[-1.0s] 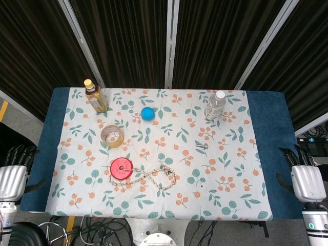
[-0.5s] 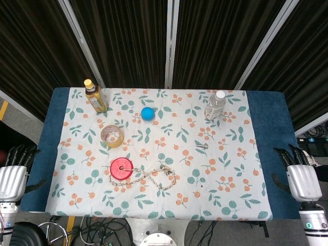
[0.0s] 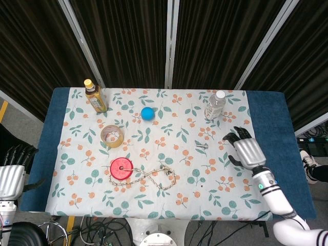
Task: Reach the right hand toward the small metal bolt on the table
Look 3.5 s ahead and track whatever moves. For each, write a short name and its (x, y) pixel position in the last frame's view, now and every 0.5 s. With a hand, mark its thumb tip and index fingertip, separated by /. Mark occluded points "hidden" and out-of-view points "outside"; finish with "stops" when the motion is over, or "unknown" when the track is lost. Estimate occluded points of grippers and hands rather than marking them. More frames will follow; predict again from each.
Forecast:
right robot hand: (229, 155)/(223, 139) (202, 149)/(199, 142) (198, 148)/(195, 143) (198, 148)/(196, 145) (200, 148)/(198, 145) (204, 148)/(201, 145) (203, 148)/(201, 145) (210, 146)/(204, 136)

